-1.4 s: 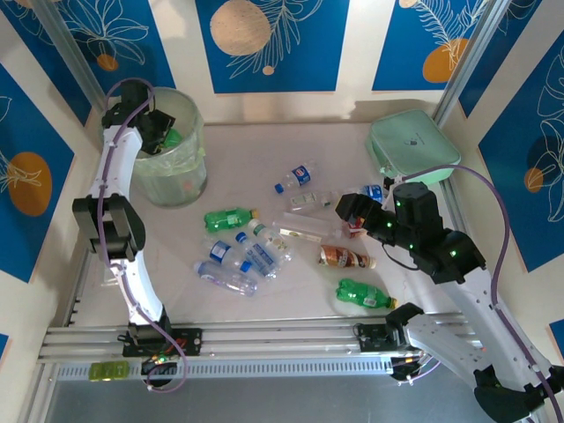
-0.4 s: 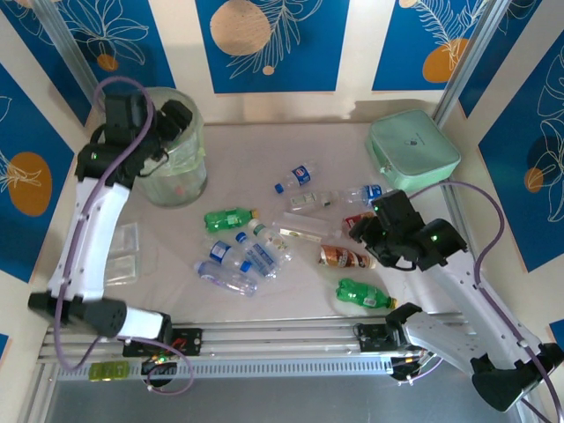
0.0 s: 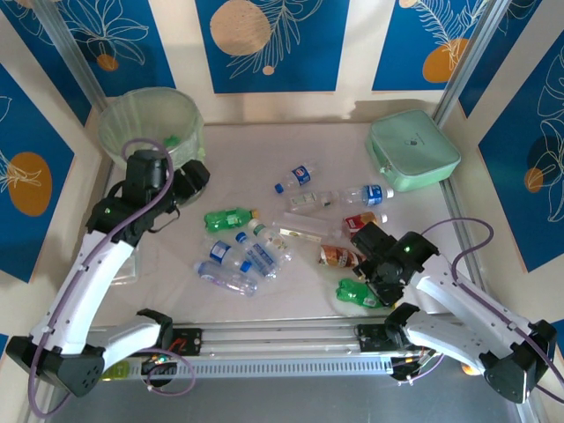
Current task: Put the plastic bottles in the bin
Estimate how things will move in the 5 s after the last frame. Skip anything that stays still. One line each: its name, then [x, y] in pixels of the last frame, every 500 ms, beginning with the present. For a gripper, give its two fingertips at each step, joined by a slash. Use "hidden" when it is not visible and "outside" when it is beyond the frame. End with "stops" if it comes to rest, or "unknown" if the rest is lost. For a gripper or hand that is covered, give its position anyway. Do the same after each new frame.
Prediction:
green plastic bottle with yellow cap: [364, 294] [363, 292] [363, 289] [362, 286] [338, 255] [309, 242] [301, 242] [300, 241] [277, 210] [236, 166] [187, 119]
robot's left gripper: [181, 188]/[202, 171] [178, 194]/[200, 180] [176, 194]/[199, 180] [180, 195]/[203, 183] [218, 195]/[237, 190] [262, 193]/[274, 195] [293, 207]/[299, 212] [300, 208]/[302, 210] [275, 186]/[278, 188] [216, 133]/[221, 132] [162, 84]/[170, 80]
robot's right gripper: [365, 277]/[382, 298] [366, 277]/[380, 305] [360, 282]/[373, 307] [358, 277]/[368, 293] [344, 248]/[358, 260] [299, 246]/[310, 239] [292, 248]/[301, 240] [291, 250]/[307, 238] [302, 247]/[320, 230] [317, 233]/[339, 221] [325, 229]/[350, 221]

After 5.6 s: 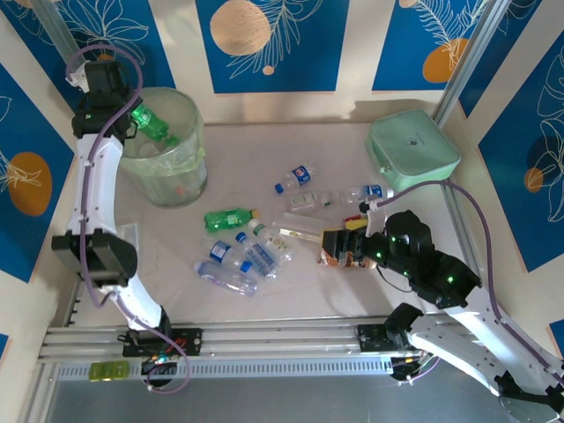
green plastic bottle with yellow cap: [146, 120] [141, 142] hidden hidden hidden hidden hidden hidden hidden hidden hidden
brown-labelled coffee bottle: [345, 257] [345, 257] [345, 257] [345, 257] [345, 257] [345, 257] [345, 257] [347, 259] [342, 251] [323, 243] [321, 243]
robot's left gripper: [114, 102]/[121, 96] [121, 134]/[127, 129] [117, 144]/[133, 133] [132, 128]/[151, 117] [165, 151]/[188, 141] [204, 181]/[225, 181] [222, 182]/[240, 187] [223, 182]/[241, 187] [237, 191]/[262, 200] [283, 234]/[306, 248] [306, 238]/[322, 250]
robot's right gripper: [324, 231]/[348, 223] [320, 233]/[344, 227] [320, 233]/[343, 227] [322, 232]/[346, 228] [363, 238]/[380, 253] [375, 253]/[382, 273] [368, 254]/[372, 274] [367, 254]/[370, 263] [363, 236]/[367, 244] [338, 212]/[344, 216] [331, 212]/[337, 215]

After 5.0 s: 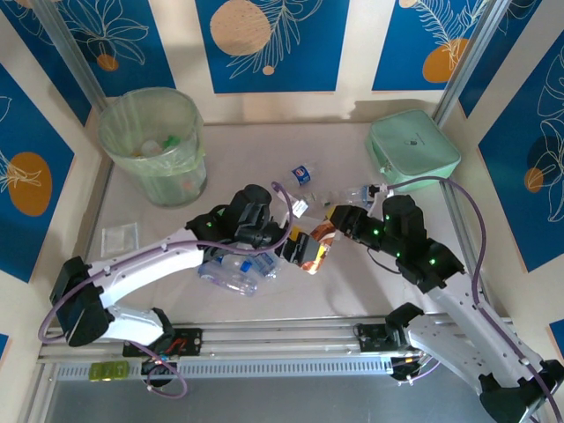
brown-labelled coffee bottle: [321, 243] [315, 246] [284, 205] [217, 128] [176, 129] [151, 137] [153, 149] [160, 154] hidden hidden [161, 155]
robot's left gripper: [306, 238]/[322, 250] [314, 246]/[323, 252] [294, 221]/[306, 225] [214, 134]/[227, 125] [151, 127]/[157, 111] [146, 147]/[155, 134] [142, 163]/[157, 146] [134, 155]/[152, 133] [168, 162]/[193, 146] [218, 189]/[237, 183] [229, 188]/[244, 187]
robot's right gripper: [331, 212]/[337, 215] [324, 214]/[330, 217] [332, 205]/[354, 212] [341, 208]/[364, 214] [341, 213]/[364, 218] [339, 218]/[362, 225] [335, 220]/[359, 226] [335, 220]/[359, 226] [330, 221]/[352, 225] [368, 221]/[382, 236] [370, 214]/[379, 234]

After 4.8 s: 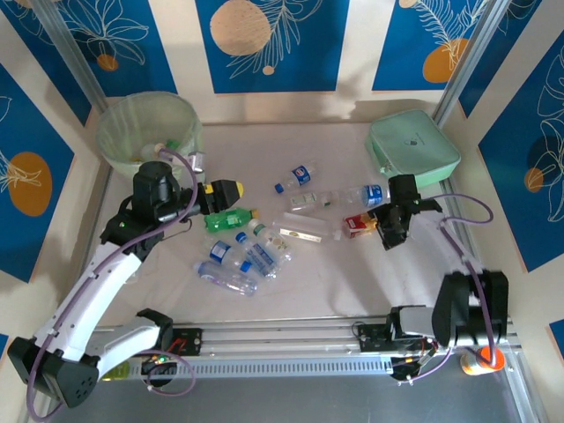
amber tea bottle with red label: [363, 223] [363, 223] [363, 224] [368, 220] [344, 220] [321, 219] [316, 218] [310, 212] [246, 145] [176, 122] [148, 113]
robot's left gripper: [225, 189]/[242, 187] [228, 189]/[243, 189] [229, 189]/[243, 189] [244, 197]/[261, 197] [281, 220]/[301, 220] [303, 225]/[317, 226] [309, 226]/[315, 227] [302, 218]/[308, 220] [241, 160]/[252, 157] [171, 130]/[182, 120] [144, 119]/[154, 107]
robot's right gripper: [375, 221]/[385, 240] [368, 210]/[376, 231] [368, 218]/[374, 233] [372, 212]/[378, 227] [335, 202]/[345, 213] [317, 205]/[327, 213] [314, 206]/[325, 214] [319, 196]/[338, 209] [334, 196]/[355, 206] [333, 198]/[356, 208] [334, 200]/[358, 211]

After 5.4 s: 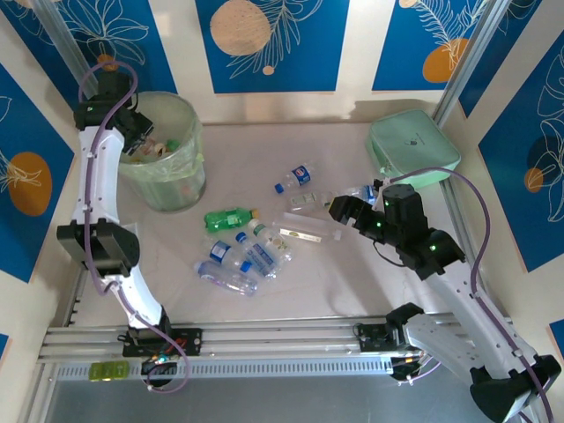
amber tea bottle with red label: [141, 143] [146, 156] stops
clear water bottle with blue label and white cap: [366, 196] [366, 196] [366, 196] [366, 196] [366, 196] [366, 196] [368, 197] [356, 196] [333, 194] [311, 196] [297, 200]
robot's left gripper: [132, 144]/[141, 133] [130, 155]/[147, 135] [125, 147]/[145, 124] [172, 163]/[193, 148] [230, 205]/[247, 201] [235, 213]/[250, 213] [234, 211]/[249, 212] [231, 210]/[248, 211] [233, 215]/[258, 215] [283, 216]/[298, 225] [291, 216]/[303, 225]
robot's right gripper: [334, 205]/[358, 216] [335, 205]/[359, 216] [336, 206]/[359, 217] [339, 203]/[362, 217] [370, 198]/[382, 222] [366, 179]/[375, 206] [365, 192]/[370, 212] [375, 193]/[379, 208] [342, 178]/[353, 189] [306, 196]/[317, 199] [289, 202]/[300, 203]

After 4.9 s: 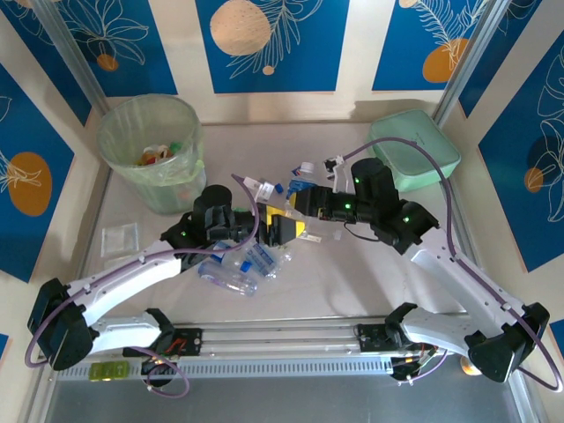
clear water bottle with blue label and white cap: [299, 199] [292, 203] [292, 200] [259, 169] [182, 117] [146, 121] [150, 128] [153, 136] hidden [158, 137] [158, 137]
robot's left gripper: [290, 216]/[303, 225] [296, 218]/[303, 224] [297, 218]/[302, 223] [282, 186]/[290, 188] [188, 127]/[199, 115] [153, 133]/[160, 117] [163, 132]/[167, 115] [165, 135]/[169, 108] [160, 126]/[170, 101] [204, 187]/[223, 179] [186, 204]/[207, 198]
robot's right gripper: [293, 200]/[304, 202] [285, 205]/[296, 206] [288, 197]/[312, 199] [318, 188]/[341, 187] [332, 202]/[356, 202] [332, 206]/[356, 209] [330, 201]/[353, 207] [333, 200]/[356, 206] [326, 207]/[350, 211] [308, 214]/[335, 214] [312, 165]/[335, 180]

